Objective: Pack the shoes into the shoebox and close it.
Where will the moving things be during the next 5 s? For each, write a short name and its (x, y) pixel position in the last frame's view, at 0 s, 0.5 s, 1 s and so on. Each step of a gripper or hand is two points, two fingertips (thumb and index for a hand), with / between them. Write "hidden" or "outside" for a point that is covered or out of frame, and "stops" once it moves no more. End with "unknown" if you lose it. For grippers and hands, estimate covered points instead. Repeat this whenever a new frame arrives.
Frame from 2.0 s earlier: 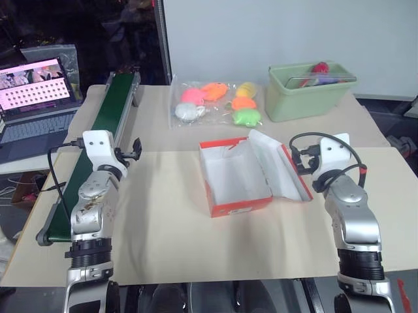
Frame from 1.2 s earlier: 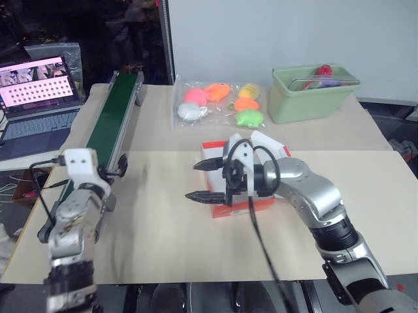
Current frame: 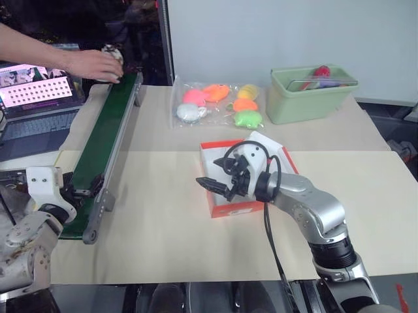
white sneaker with brown laces: (111, 63) (118, 80) (111, 96) (104, 117) (93, 141) (86, 159) (86, 164) (93, 137) (143, 119) (174, 119) (180, 120)
left gripper: (71, 172)/(103, 174) (78, 169)/(108, 171) (75, 168)/(105, 170) (63, 164)/(94, 167) (62, 163)/(93, 166) (66, 166)/(96, 168) (72, 170)/(101, 172) (81, 148)/(109, 149) (132, 131)/(160, 134) (162, 132)/(187, 136) (168, 133)/(193, 138)
right gripper: (195, 179)/(213, 162) (197, 179)/(215, 162) (197, 179)/(215, 162) (197, 179)/(215, 162) (197, 179)/(215, 162) (197, 178)/(215, 161) (199, 175)/(217, 159) (193, 163)/(213, 150) (178, 143)/(194, 144) (186, 134)/(197, 140) (188, 128)/(197, 137)
human hand: (108, 78)/(123, 74) (50, 98)/(57, 88) outside outside outside outside outside outside outside outside outside

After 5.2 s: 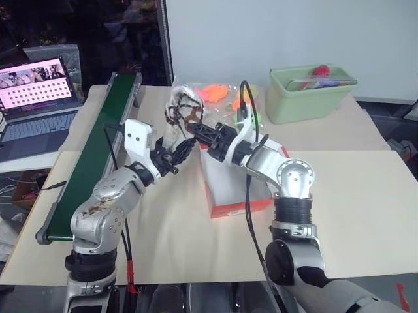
white sneaker with brown laces: (183, 121) (180, 117) (201, 98) (227, 111) (242, 152) (248, 172) (249, 175) (248, 175) (247, 176) stops
white sneaker with brown laces: hidden hidden hidden hidden hidden hidden hidden hidden (123, 70) (120, 90) (113, 106)
left gripper: (170, 133)/(195, 138) (166, 130)/(197, 137) (172, 128)/(202, 139) (184, 145)/(205, 166) (194, 169)/(206, 201) (195, 168)/(207, 200) (161, 166)/(180, 189) (118, 163)/(146, 176) (76, 161)/(112, 162) (71, 160)/(108, 162) (72, 157)/(109, 158)
right gripper: (189, 125)/(198, 135) (187, 121)/(195, 129) (211, 99)/(218, 106) (235, 108)/(241, 110) (245, 145)/(250, 141) (251, 166)/(257, 156) (233, 170)/(242, 154) (207, 170)/(220, 149) (182, 170)/(199, 144) (182, 183)/(196, 158) (182, 192)/(195, 166)

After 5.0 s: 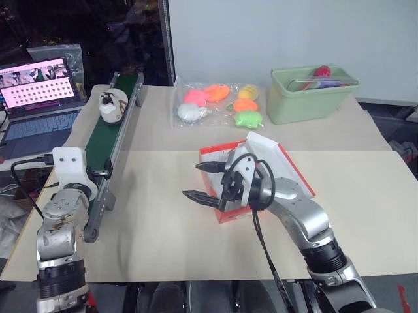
white sneaker with brown laces: (113, 106) (104, 128) (95, 148) (99, 126) (153, 113) (186, 114) (185, 112) (182, 106) (190, 87) (212, 80) (226, 120)
left gripper: (72, 157)/(109, 158) (72, 160)/(108, 162) (75, 158)/(108, 159) (84, 138)/(113, 138) (136, 129)/(161, 131) (169, 129)/(193, 132) (168, 127)/(193, 130) (165, 123)/(189, 126) (170, 124)/(195, 131) (174, 143)/(198, 161) (167, 162)/(187, 186)
right gripper: (182, 192)/(195, 166) (183, 187)/(198, 163) (186, 180)/(201, 157) (186, 150)/(203, 141) (188, 132)/(201, 141) (190, 123)/(199, 141) (190, 115)/(197, 132) (188, 110)/(194, 122) (197, 93)/(201, 105) (220, 85)/(223, 93) (232, 120)/(238, 121)

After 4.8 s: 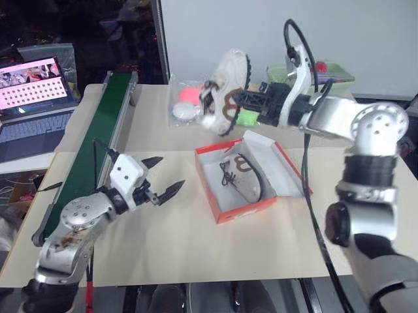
white sneaker with brown laces: (242, 177) (247, 177) (246, 177) (247, 177) (249, 177) (251, 177) (250, 177) (247, 176) (245, 175) (242, 172) hidden
white sneaker with brown laces: (225, 93) (226, 160) (227, 172) (228, 180) (230, 184) (230, 185) (229, 185) (227, 184) (226, 183) (224, 182) hidden
red shoebox with hinged lid: (240, 179) (246, 179) (245, 179) (245, 179) (246, 179) (247, 179) (246, 179) (244, 177) (243, 175) (239, 170) (232, 175)
left gripper: (163, 157)/(185, 180) (172, 170)/(191, 196) (174, 170)/(193, 196) (176, 170)/(195, 196) (178, 168)/(197, 195) (182, 167)/(200, 193) (185, 168)/(202, 194) (188, 167)/(204, 194) stops
right gripper: (233, 97)/(238, 100) (232, 155)/(238, 152) (233, 168)/(239, 162) (233, 177)/(240, 169) (232, 175)/(238, 167) (239, 152)/(244, 149) (289, 175)/(293, 179) (287, 181)/(292, 182) (280, 175)/(285, 174) (274, 155)/(280, 154) (246, 169)/(250, 170)

